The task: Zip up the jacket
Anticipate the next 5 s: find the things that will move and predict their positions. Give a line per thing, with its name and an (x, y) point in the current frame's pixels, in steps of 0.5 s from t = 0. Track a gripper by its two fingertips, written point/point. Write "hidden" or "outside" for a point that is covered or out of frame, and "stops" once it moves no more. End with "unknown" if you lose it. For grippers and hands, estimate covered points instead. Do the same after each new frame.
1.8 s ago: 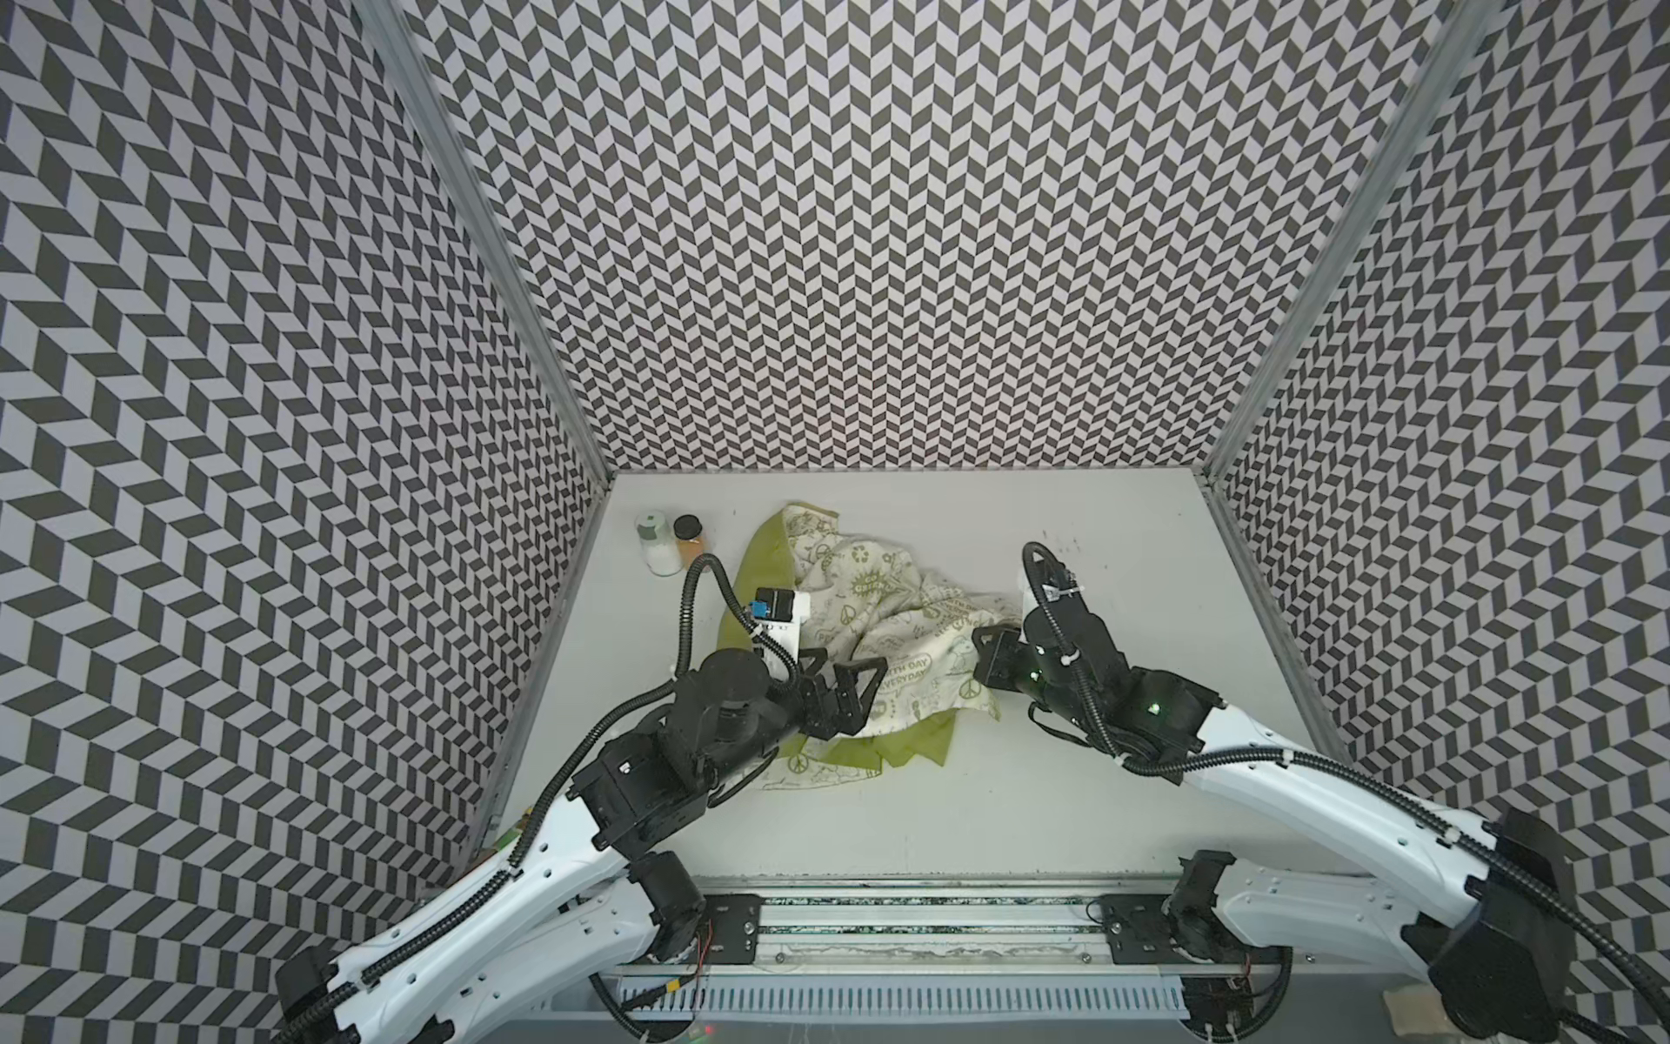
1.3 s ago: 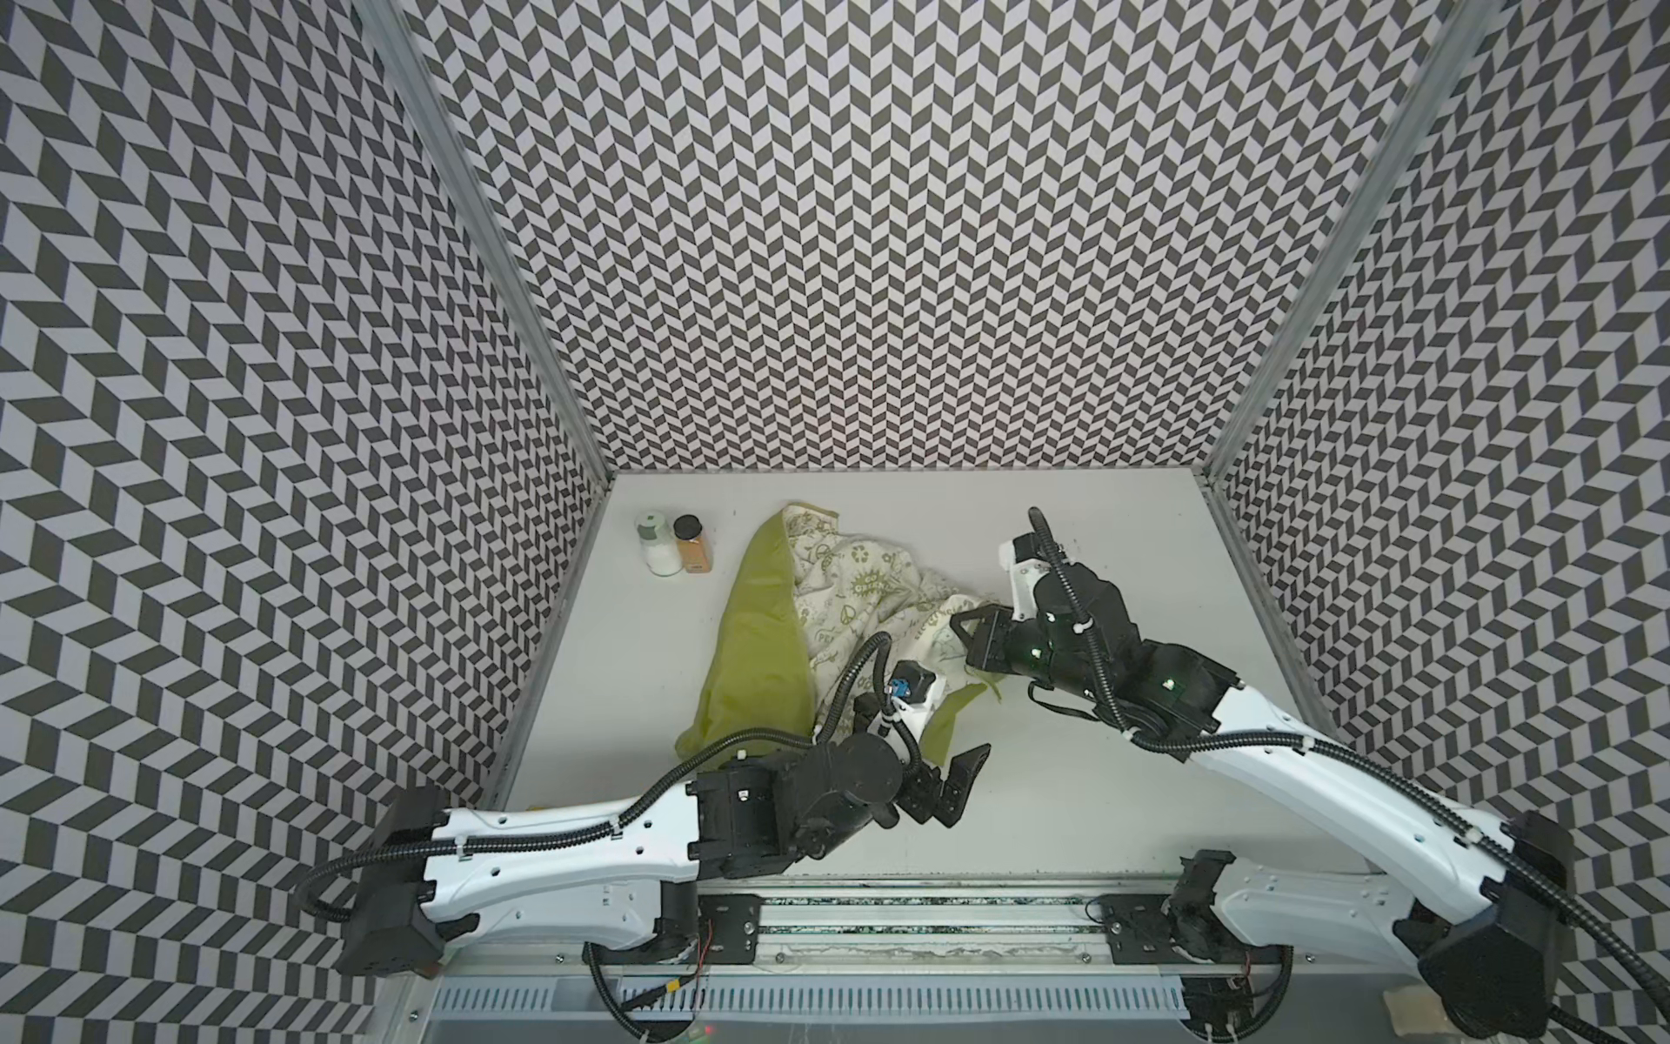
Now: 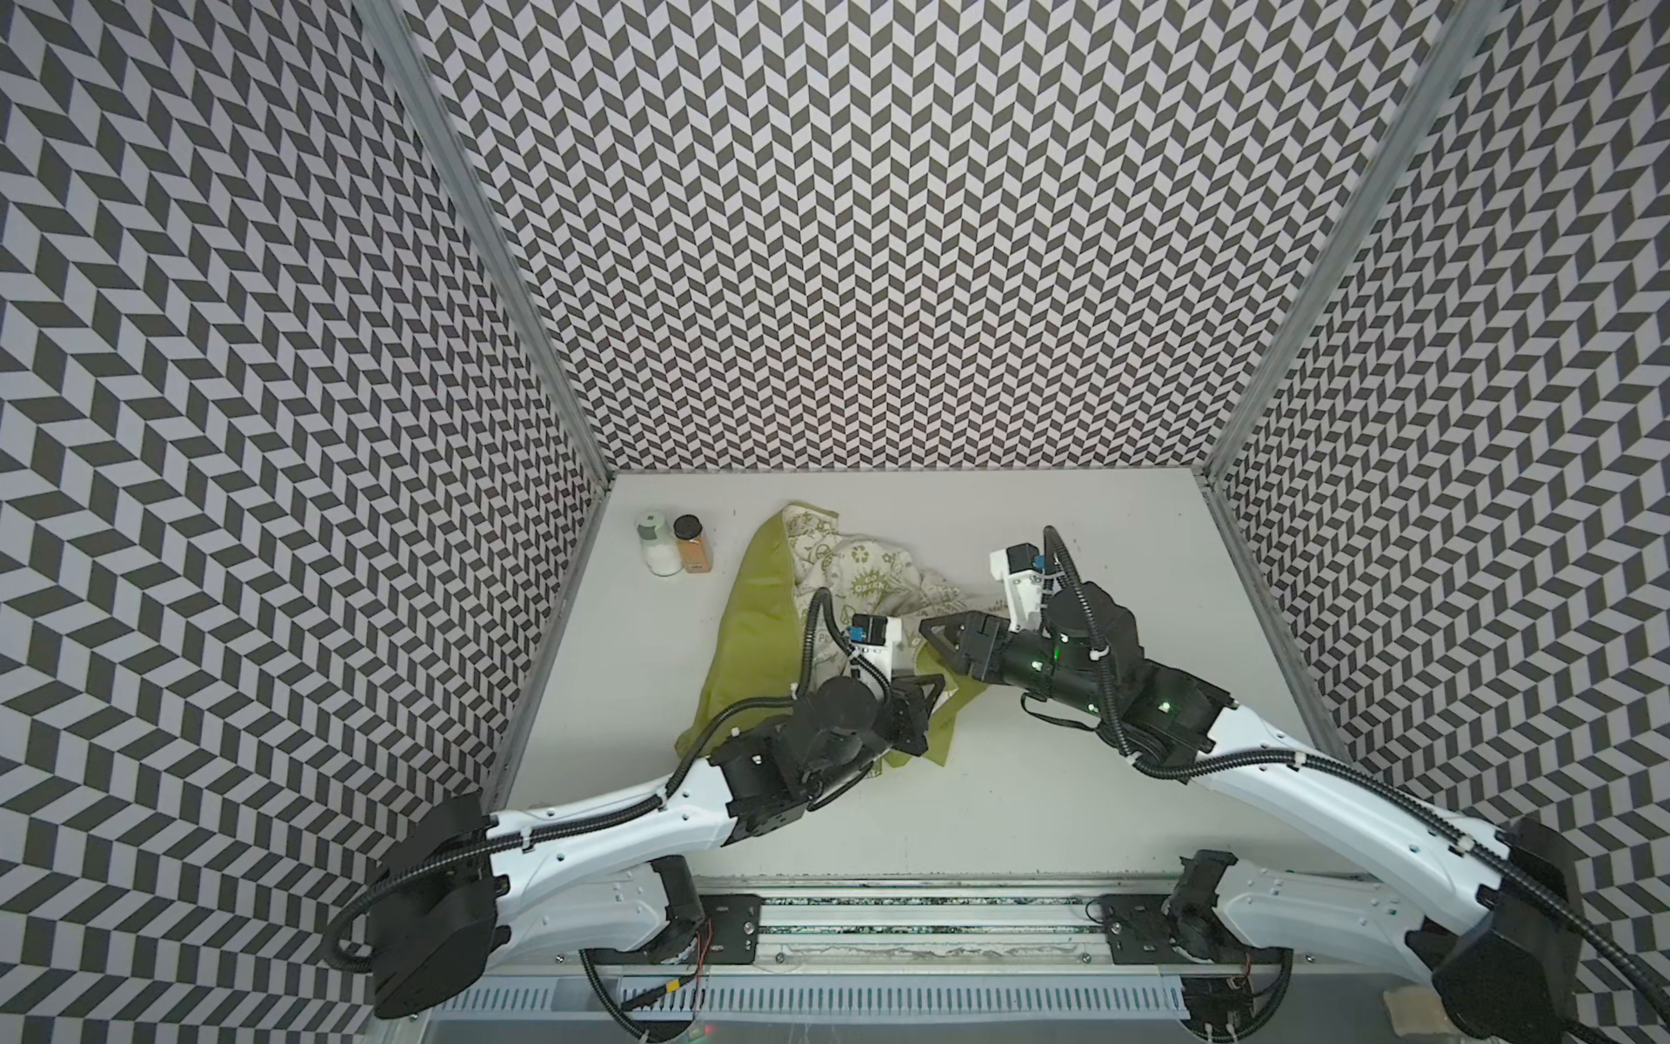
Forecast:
robot's left gripper: (940, 678)/(941, 678) (925, 691)/(925, 691) (933, 709)/(934, 709) (934, 710)/(936, 710) (924, 704)/(938, 705) (931, 693)/(932, 693) (932, 691)/(933, 691) (933, 689)/(940, 690) (813, 685)/(848, 678) (795, 784)/(833, 763) (787, 753)/(809, 735)
robot's right gripper: (924, 621)/(947, 626) (945, 711)/(959, 702) (930, 731)/(939, 720) (926, 725)/(929, 720) (926, 720)/(926, 720) (925, 729)/(929, 722) (920, 719)/(923, 714) (921, 718)/(921, 718) (944, 723)/(944, 722) (949, 706)/(950, 705) (949, 708)/(950, 707)

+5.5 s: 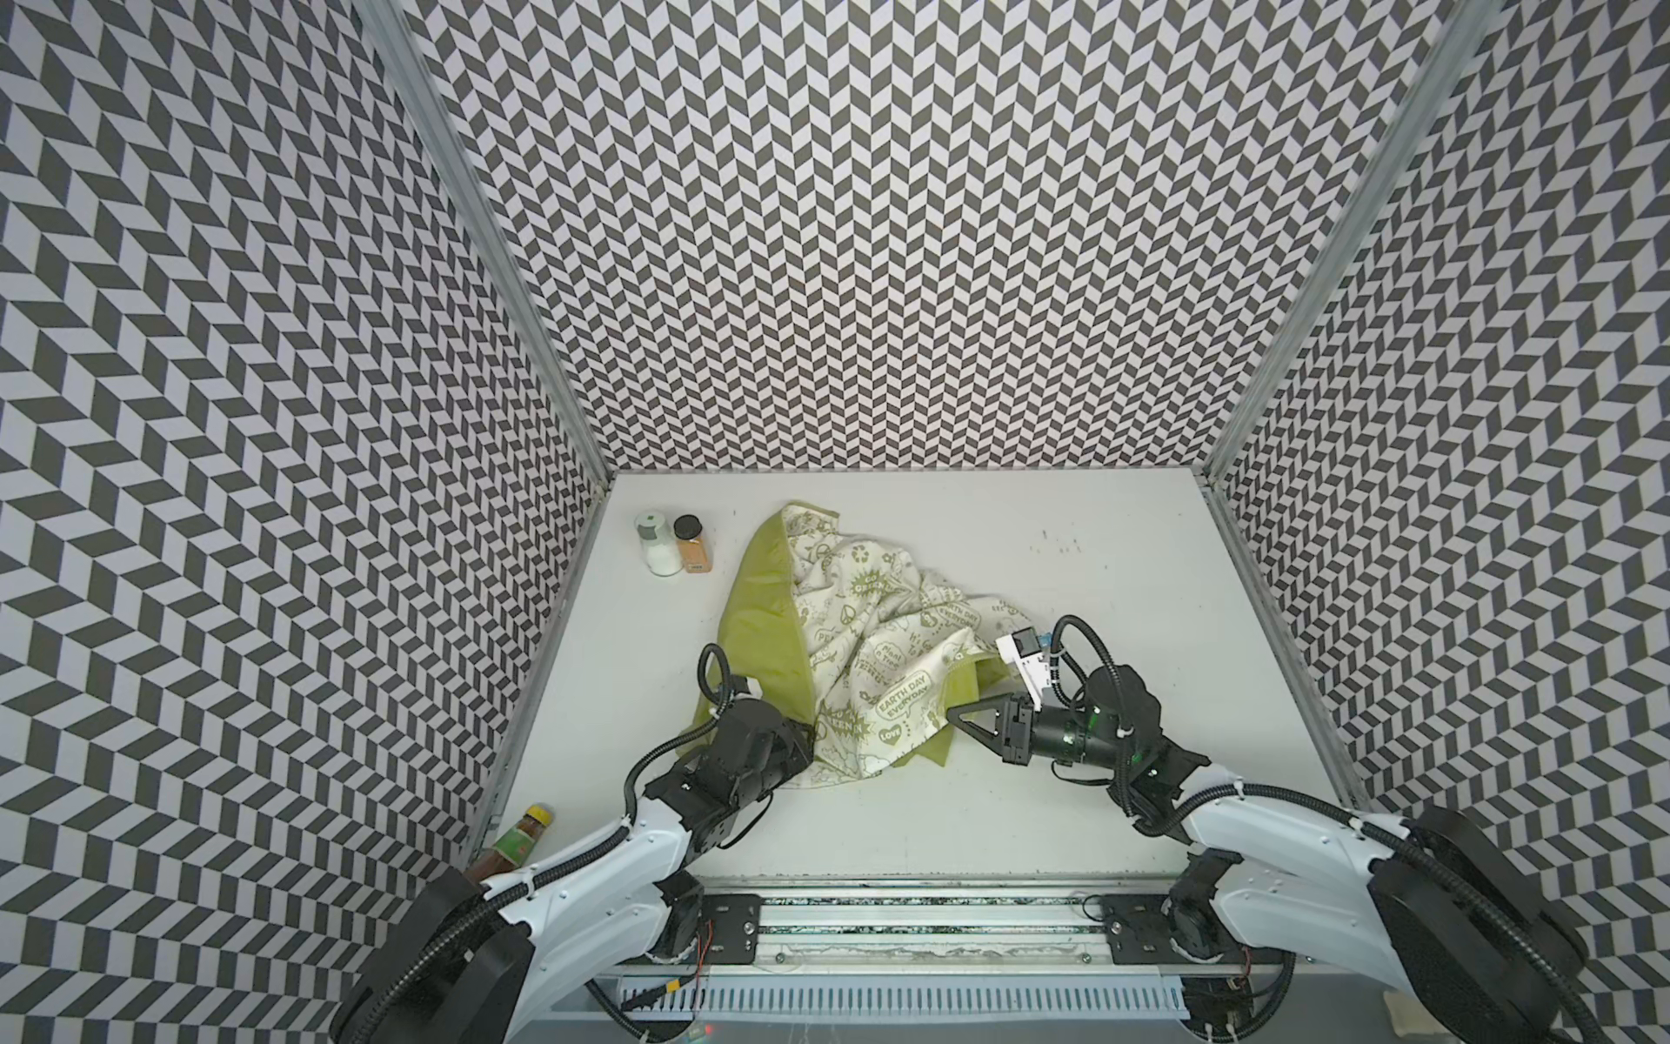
robot's left gripper: (797, 740)/(812, 730) (825, 694)/(826, 694) (854, 669)/(854, 669) (870, 733)/(870, 733) (848, 746)/(861, 738) (854, 744)/(871, 732) (870, 740)/(882, 732) (871, 716)/(871, 716) (859, 697)/(859, 696) stops
robot's right gripper: (948, 713)/(949, 713) (957, 706)/(958, 706) (1003, 641)/(1004, 641) (930, 704)/(931, 704) (926, 714)/(926, 714) (927, 716)/(928, 716) (929, 718)/(929, 718) (927, 719)/(928, 719) (897, 708)/(898, 707) stops

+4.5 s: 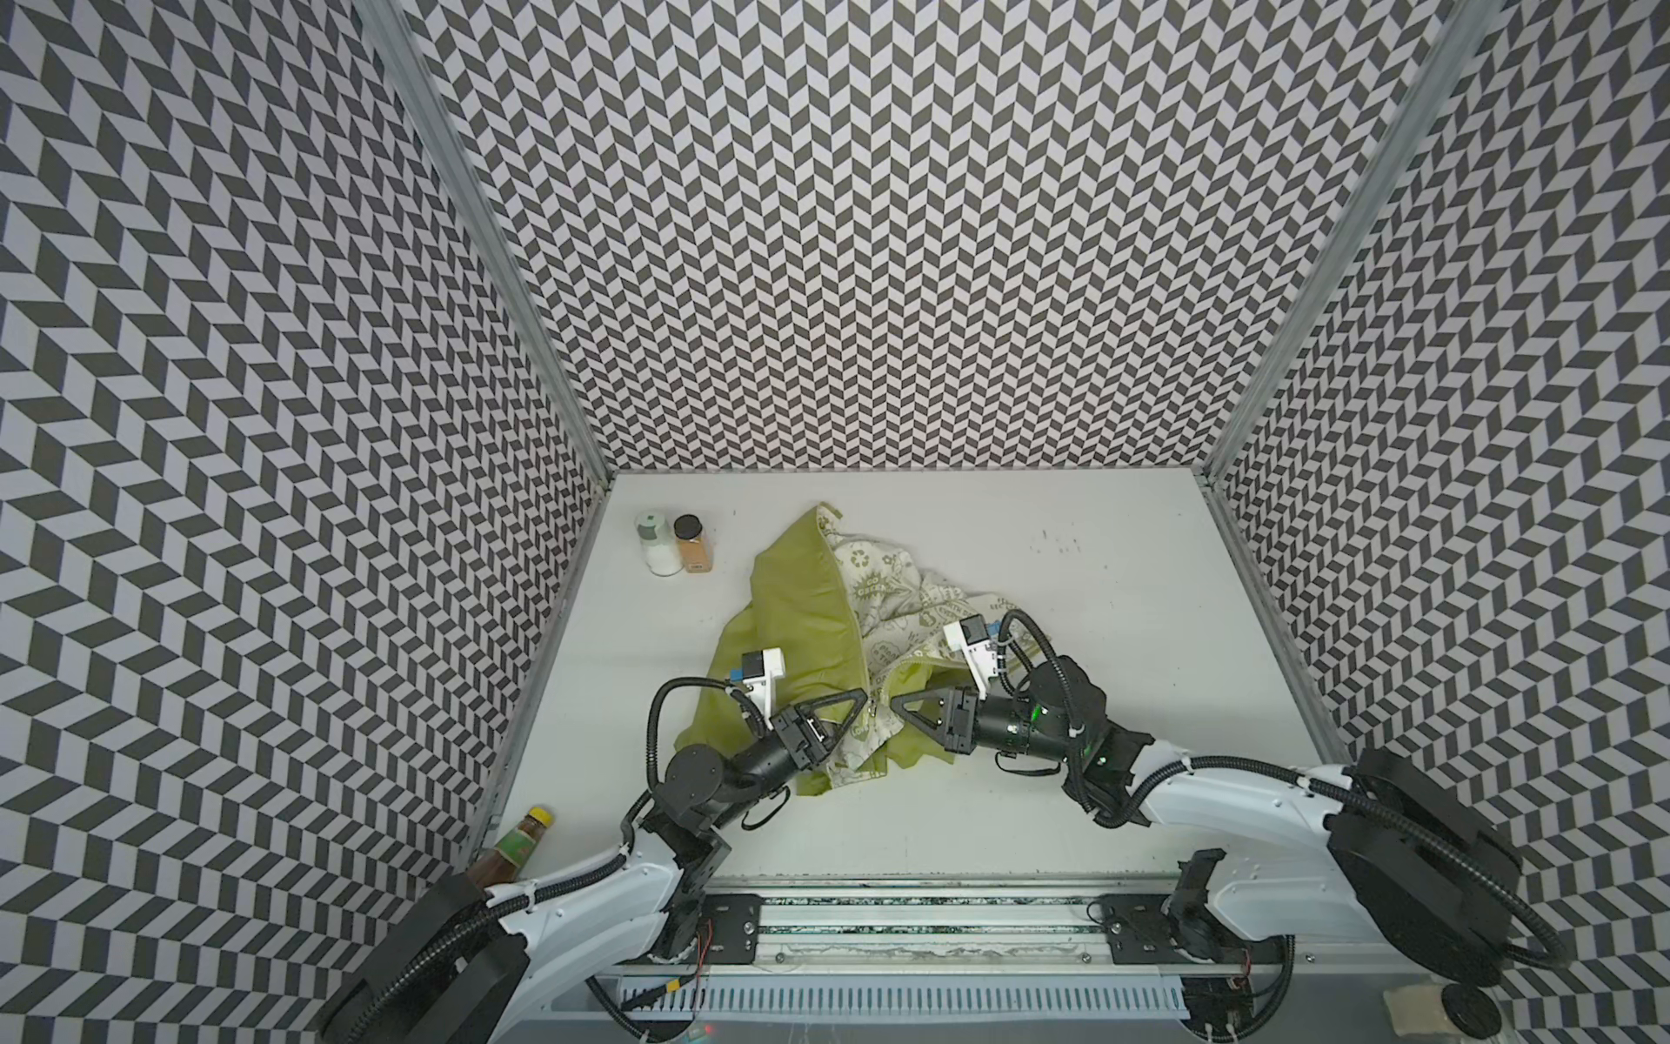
robot's right gripper: (891, 704)/(892, 704) (890, 702)/(890, 702) (889, 704)/(889, 704) (888, 706)/(888, 706) (886, 708)/(886, 708) (884, 708)/(884, 708) (877, 717)/(878, 716) (868, 727)/(868, 727) (876, 763)/(884, 751) (909, 716)/(931, 672) (884, 744)/(902, 689)

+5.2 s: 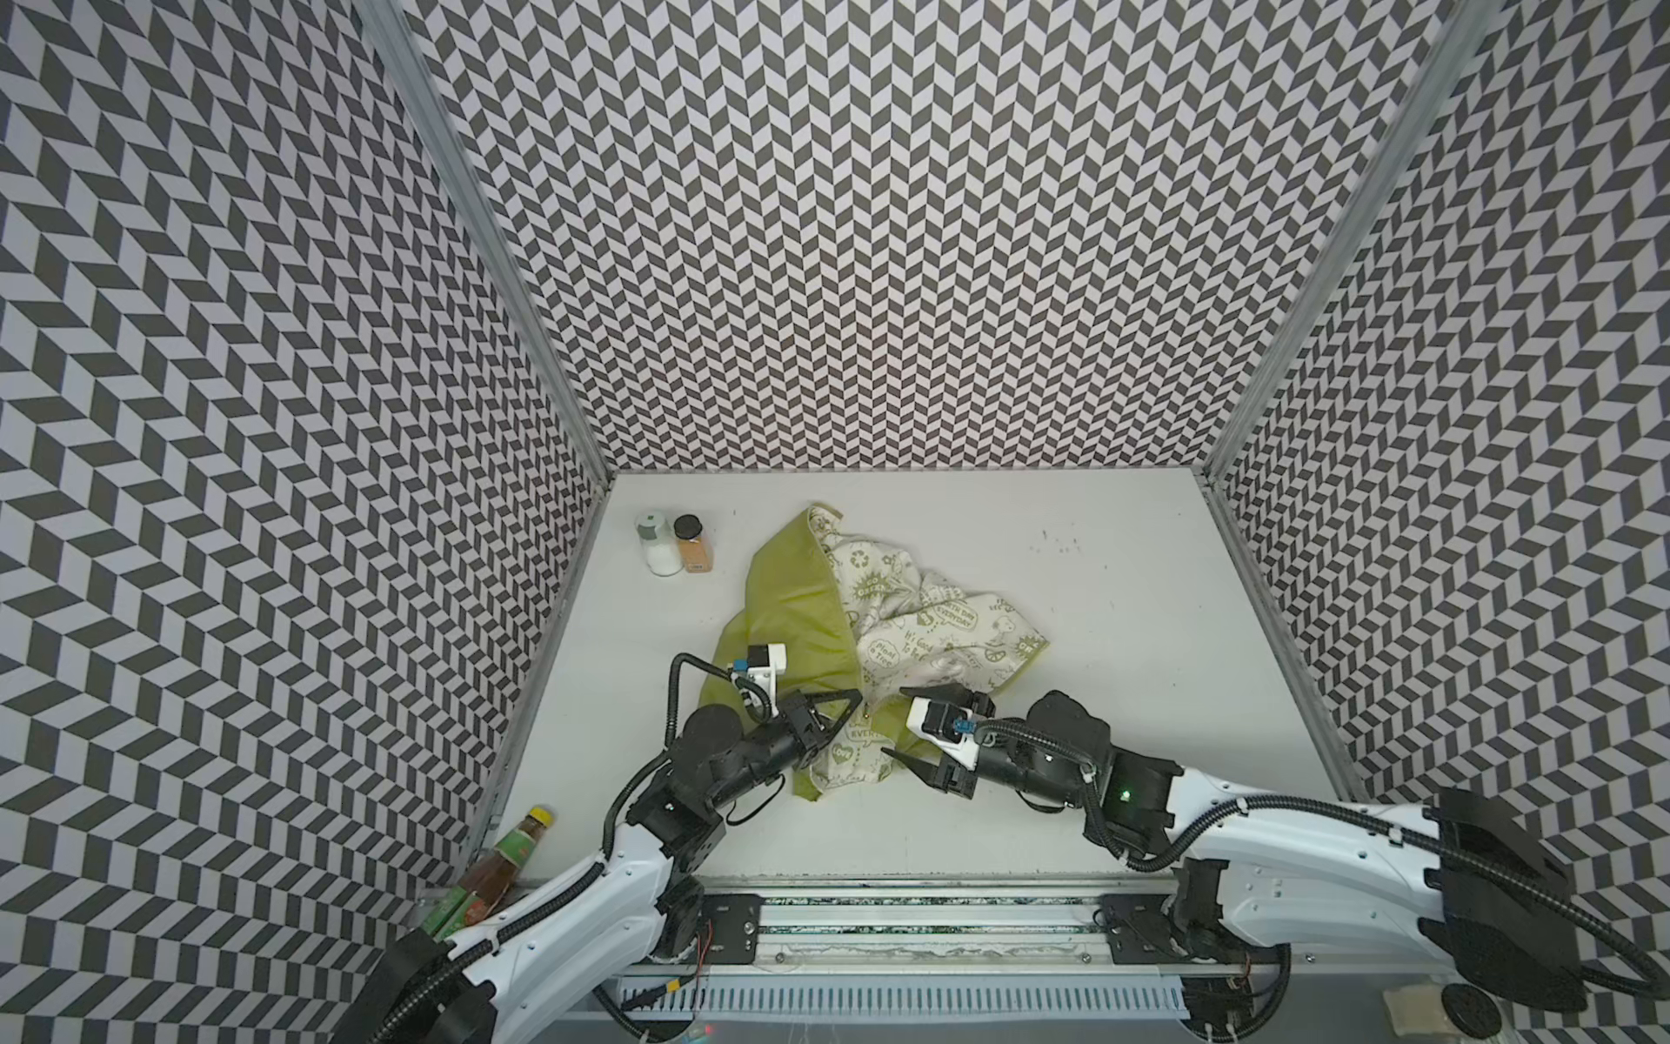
robot's left gripper: (858, 695)/(859, 694) (863, 705)/(863, 705) (875, 707)/(875, 707) (875, 709)/(875, 708) (875, 709)/(875, 708) (860, 704)/(878, 691) (865, 722)/(883, 707) (878, 720)/(883, 716) (878, 713)/(881, 710) (883, 721)/(886, 721) (886, 726)/(888, 727)
robot's right gripper: (883, 749)/(900, 695) (883, 718)/(894, 675) (890, 722)/(891, 681) (889, 730)/(888, 713) (884, 739)/(883, 734) (883, 740)/(883, 737) (880, 738)/(880, 735) (879, 736)/(878, 733) (879, 742)/(879, 720) (912, 715)/(914, 690) (903, 724)/(903, 706)

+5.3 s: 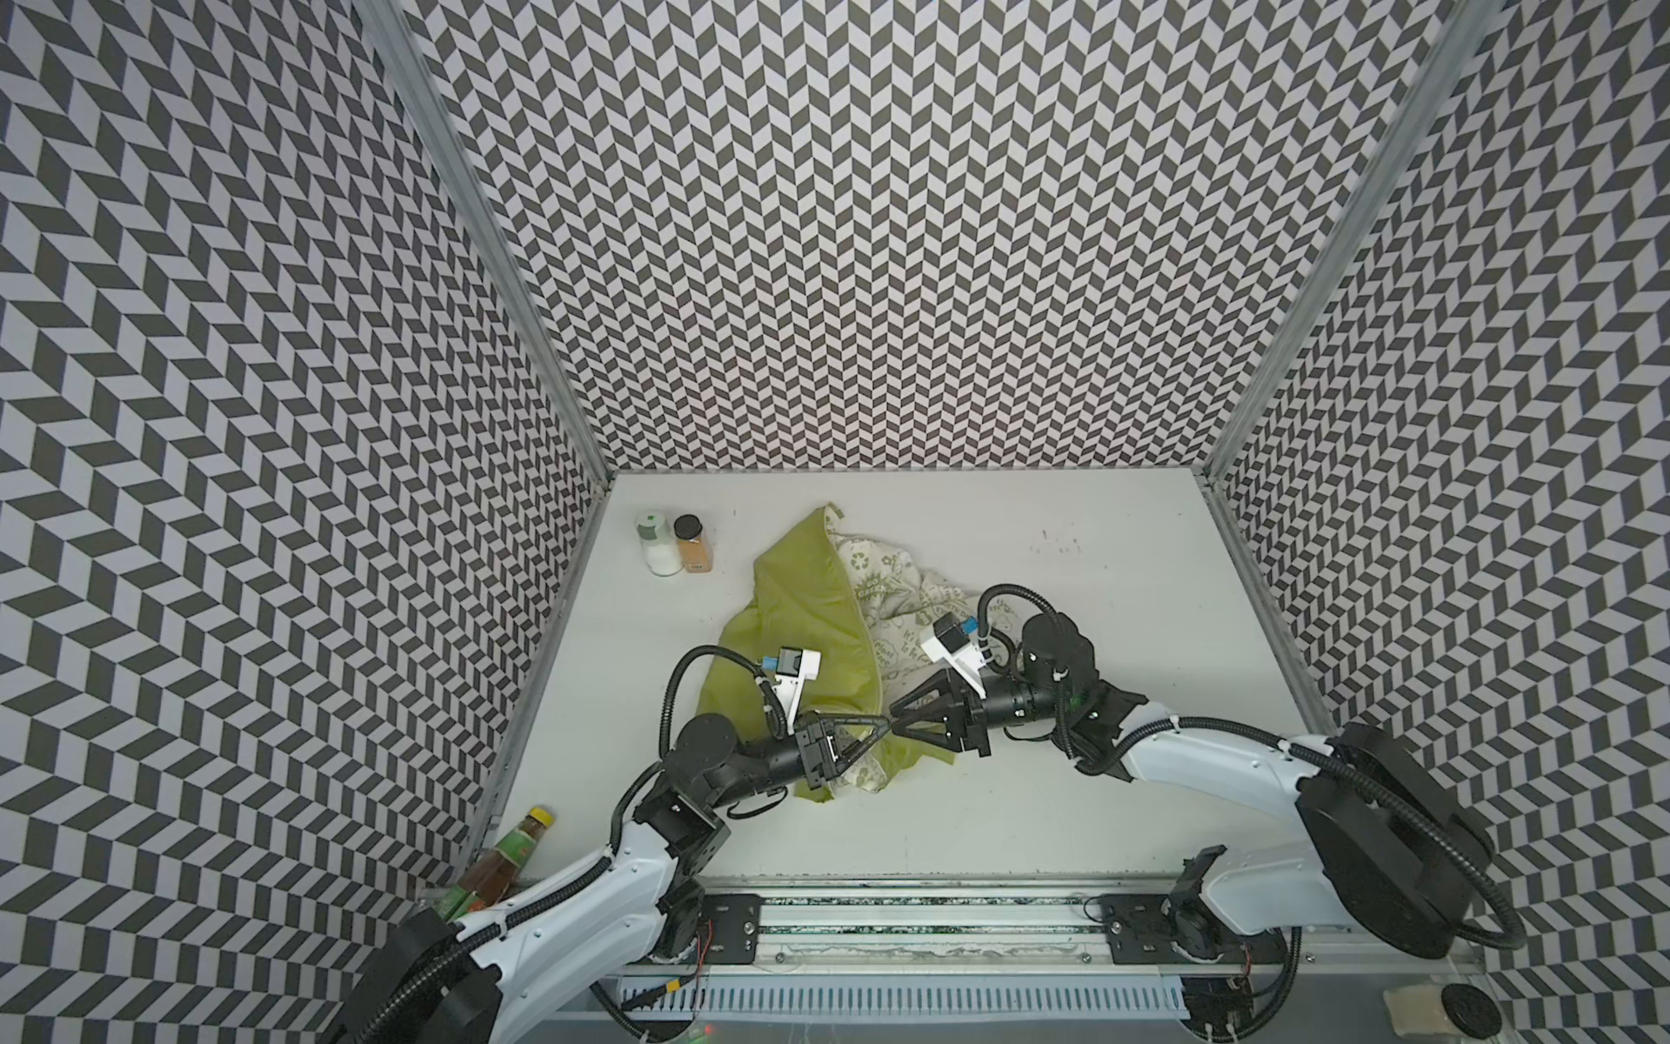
green jacket with patterned lining: (845, 660) (845, 660) (845, 660) (845, 660) (845, 660) (845, 660) (845, 660) (845, 660) (846, 659) (850, 652) (878, 606)
robot's left gripper: (887, 725)/(889, 726) (887, 725)/(888, 726) (885, 722)/(886, 724) (881, 720)/(885, 722) (868, 717)/(874, 720) (856, 714)/(863, 715) (860, 709)/(868, 709) (864, 705)/(865, 705) (859, 704)/(860, 704) (829, 680)/(830, 680) (833, 434)/(834, 433)
robot's right gripper: (892, 729)/(891, 714) (886, 725)/(886, 719) (883, 721)/(883, 720) (880, 715)/(880, 714) (878, 703)/(879, 702) (879, 697)/(880, 696) (881, 695)/(881, 694) (887, 685)/(887, 684) (896, 673)/(897, 672) (936, 643)/(937, 643) (1021, 518)/(1022, 518)

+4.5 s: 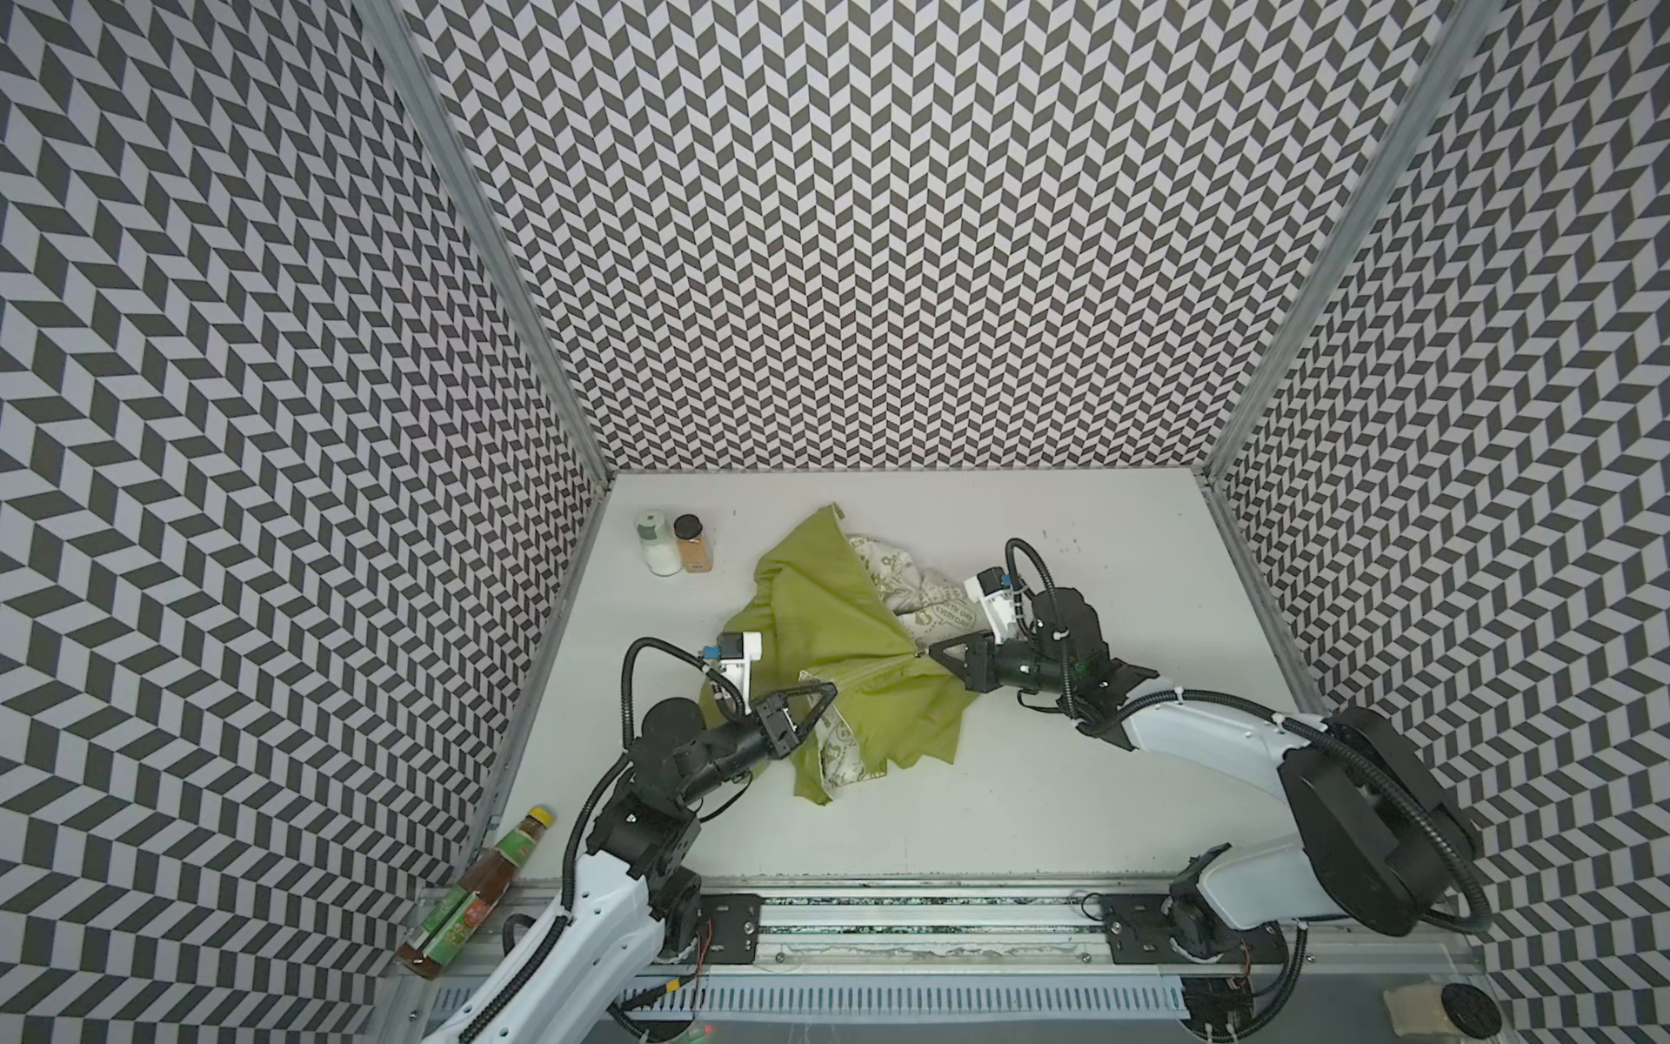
green jacket with patterned lining: (848, 655) (876, 609) (928, 544) (857, 599) (841, 615) (885, 652) (881, 676) stops
robot's left gripper: (832, 687)/(833, 687) (831, 452)/(832, 452) (827, 366)/(828, 366) (745, 451)/(746, 451) (778, 499)/(778, 498) (891, 501)/(892, 501) (774, 625)/(774, 625) stops
robot's right gripper: (933, 647)/(934, 647) (1012, 528)/(1013, 528) (1091, 447)/(1093, 447) (1022, 565)/(1023, 564) (914, 661)/(934, 644) (968, 653)/(993, 633) (944, 699)/(968, 688) (937, 679)/(961, 669) (940, 667)/(962, 660) (939, 665)/(958, 657) (930, 671)/(949, 662)

